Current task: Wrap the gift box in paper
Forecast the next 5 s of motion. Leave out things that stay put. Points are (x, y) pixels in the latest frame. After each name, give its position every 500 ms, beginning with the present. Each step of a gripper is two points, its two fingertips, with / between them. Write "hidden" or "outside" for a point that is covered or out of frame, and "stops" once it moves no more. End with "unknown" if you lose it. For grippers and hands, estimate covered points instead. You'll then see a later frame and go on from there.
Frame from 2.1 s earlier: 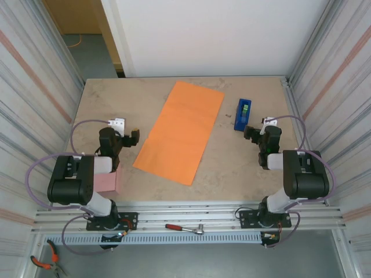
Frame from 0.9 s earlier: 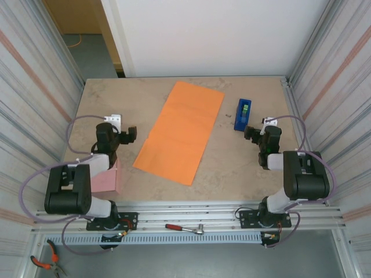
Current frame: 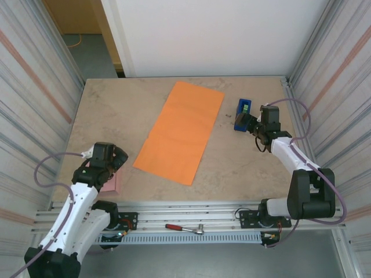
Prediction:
orange wrapping paper: (180, 132) (180, 132) (180, 132) (180, 132) (180, 132) (180, 132) (180, 132) (179, 134) (176, 140) (172, 142) (168, 145)
pink gift box: (103, 177) (103, 166) (111, 134) (113, 126) (113, 125) (113, 123) (113, 122) (113, 122) (113, 122) (113, 118) (112, 114)
robot's left gripper: (105, 171)/(120, 155) (107, 165)/(122, 150) (112, 126)/(129, 116) (126, 94)/(142, 87) (150, 136)/(165, 129) (166, 149)/(181, 142) (161, 152)/(176, 144) (144, 148)/(158, 138) (125, 141)/(138, 129) (119, 133)/(133, 122) (119, 119)/(133, 110)
robot's right gripper: (241, 119)/(257, 127) (236, 122)/(253, 130) (225, 138)/(243, 143) (223, 139)/(241, 144) (209, 126)/(225, 131) (200, 111)/(208, 113) (202, 119)/(208, 120) (203, 127)/(209, 128) (198, 136)/(204, 138) (196, 139)/(202, 142) (190, 146)/(196, 148)

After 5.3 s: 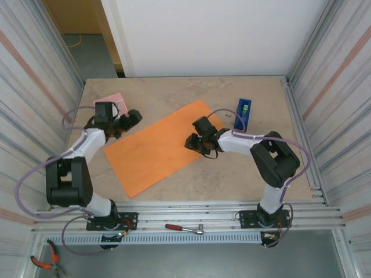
orange wrapping paper: (165, 147) (165, 147) (168, 146) (172, 146) (174, 147) (177, 148) stops
pink gift box: (112, 111) (112, 111) (112, 111) (112, 111) (112, 111) (112, 111) (112, 111) (112, 111) (112, 111) (112, 111) (139, 98)
robot's left gripper: (126, 128)/(140, 117) (132, 161)/(145, 149) (130, 155)/(143, 143) (132, 144)/(146, 134) (136, 143)/(149, 134) (131, 141)/(145, 131) (131, 151)/(145, 141) (126, 151)/(140, 140) (99, 121)/(113, 108) (90, 115)/(101, 103) (123, 96)/(134, 88)
robot's right gripper: (188, 145)/(195, 147) (204, 132)/(211, 135) (209, 140)/(215, 143) (213, 150)/(219, 154) (221, 156)/(228, 161) (219, 143)/(226, 147) (218, 150)/(226, 153) (216, 151)/(224, 155) (210, 132)/(228, 138) (215, 129)/(231, 136) (222, 130)/(236, 139)

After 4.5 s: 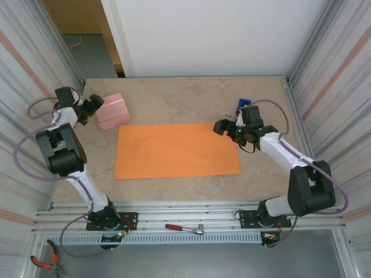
pink gift box: (112, 111) (139, 98) (170, 96) (180, 96) (180, 96) (180, 96) (180, 97) (179, 104) (178, 120) (179, 129) (181, 138)
robot's left gripper: (91, 115)/(101, 103) (124, 96)/(135, 88) (156, 92)/(168, 89) (157, 103)/(168, 97) (160, 98)/(171, 91) (165, 101)/(173, 94) (166, 100)/(173, 95) (164, 104)/(172, 99) (162, 125)/(171, 121) (164, 147)/(175, 144) (161, 146)/(175, 142)
robot's right gripper: (216, 129)/(231, 136) (222, 130)/(236, 139) (222, 127)/(234, 135) (208, 95)/(218, 102) (191, 88)/(199, 94) (188, 95)/(194, 99) (190, 99)/(194, 102) (189, 108)/(194, 111) (187, 127)/(192, 129) (191, 146)/(197, 148) (189, 146)/(200, 151)

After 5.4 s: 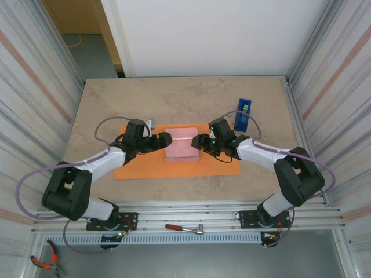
robot's left gripper: (161, 143)/(171, 139) (165, 143)/(175, 140) (151, 138)/(162, 134) (163, 137)/(176, 137) (181, 143)/(195, 145) stops
robot's right gripper: (193, 144)/(202, 148) (193, 144)/(200, 147) (197, 139)/(208, 144) (223, 149)/(235, 156) (231, 163)/(243, 171) (227, 164)/(239, 171) (229, 163)/(242, 170) (228, 165)/(239, 170) (223, 155)/(234, 161) (226, 150)/(235, 154) (229, 154)/(229, 154)

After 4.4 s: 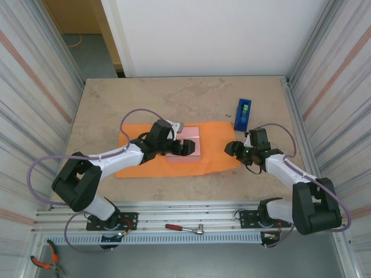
orange wrapping paper: (177, 149) (172, 149) (168, 149) (165, 149) (164, 148) (163, 149) (163, 149) (164, 150) (164, 149) stops
robot's left gripper: (181, 145)/(194, 147) (181, 145)/(194, 147) (178, 137)/(191, 136) (179, 131)/(192, 130) (189, 134)/(195, 134) (182, 134)/(182, 134) (180, 138)/(180, 138) (164, 130)/(176, 129) (165, 138)/(181, 137) (163, 136)/(181, 136) (160, 137)/(177, 138)
robot's right gripper: (226, 149)/(235, 154) (231, 154)/(231, 154) (211, 145)/(211, 145) (199, 148)/(199, 148) (194, 148)/(195, 148) (195, 139)/(203, 141) (189, 142)/(192, 143) (187, 145)/(189, 146) stops

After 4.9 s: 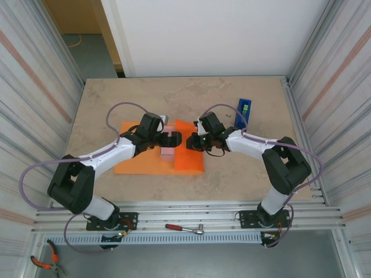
pink gift box: (177, 143) (179, 144) (181, 145) stops
robot's left gripper: (161, 137)/(179, 138) (160, 138)/(177, 140) (165, 140)/(176, 140) (170, 142)/(177, 142) (165, 145)/(177, 144) (165, 136)/(180, 134) (167, 142)/(179, 141) stops
robot's right gripper: (186, 146)/(188, 146) (186, 146)/(187, 146) (187, 142)/(190, 143) (194, 136)/(199, 137) (192, 142)/(195, 142) (192, 142)/(194, 143) (192, 141)/(195, 142) (195, 134)/(200, 135) (188, 144)/(188, 144) stops

